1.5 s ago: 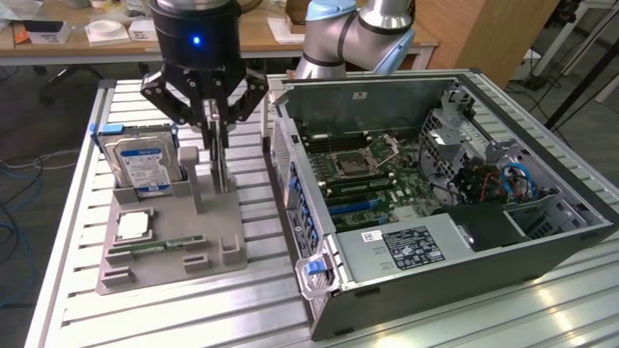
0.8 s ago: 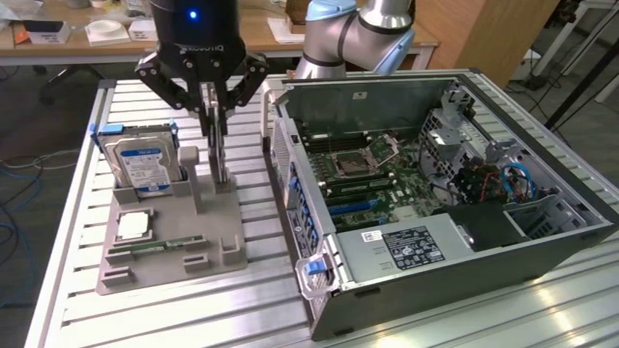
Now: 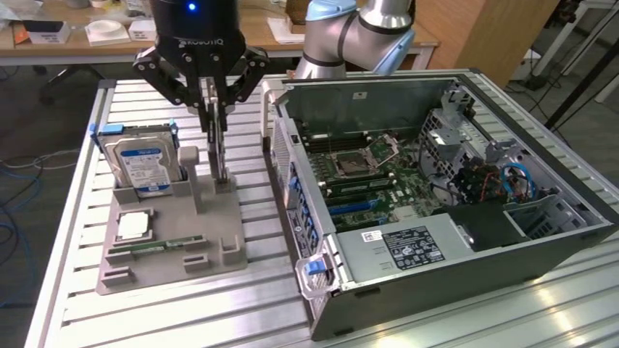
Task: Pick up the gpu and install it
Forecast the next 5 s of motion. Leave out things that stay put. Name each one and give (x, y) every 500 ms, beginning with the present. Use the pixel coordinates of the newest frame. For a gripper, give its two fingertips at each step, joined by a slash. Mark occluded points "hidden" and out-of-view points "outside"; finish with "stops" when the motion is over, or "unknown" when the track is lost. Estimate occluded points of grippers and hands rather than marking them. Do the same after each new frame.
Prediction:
graphics card: (215, 131) (217, 131) (219, 131) (221, 131) (227, 130) (236, 128) (245, 127) (254, 125) (264, 123) (280, 122) (295, 121)
gripper: (222, 129)/(208, 130) (222, 129)/(208, 130) (222, 129)/(208, 130) (227, 128)/(213, 129) (234, 128)/(220, 129) (244, 127)/(231, 128) (255, 126)/(241, 127) (263, 125)/(250, 125) (267, 121)/(254, 121) (282, 119)/(269, 120) (299, 118)/(286, 119)

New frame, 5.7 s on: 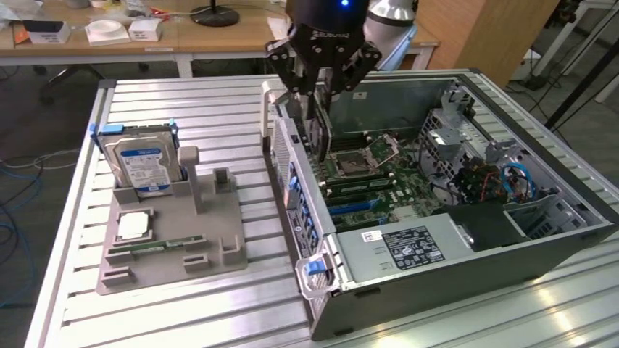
graphics card: (317, 119) (332, 118) (348, 117) (363, 116) (370, 115) (377, 115) (384, 114) (390, 113) (395, 112) stops
gripper: (322, 116)/(310, 116) (338, 114)/(326, 115) (353, 113)/(342, 114) (367, 112)/(355, 112) (376, 111)/(365, 112) (383, 110)/(372, 111) (388, 110)/(378, 111) (395, 109)/(384, 110) (401, 109)/(390, 109) (405, 109)/(395, 109) (406, 108)/(396, 109)

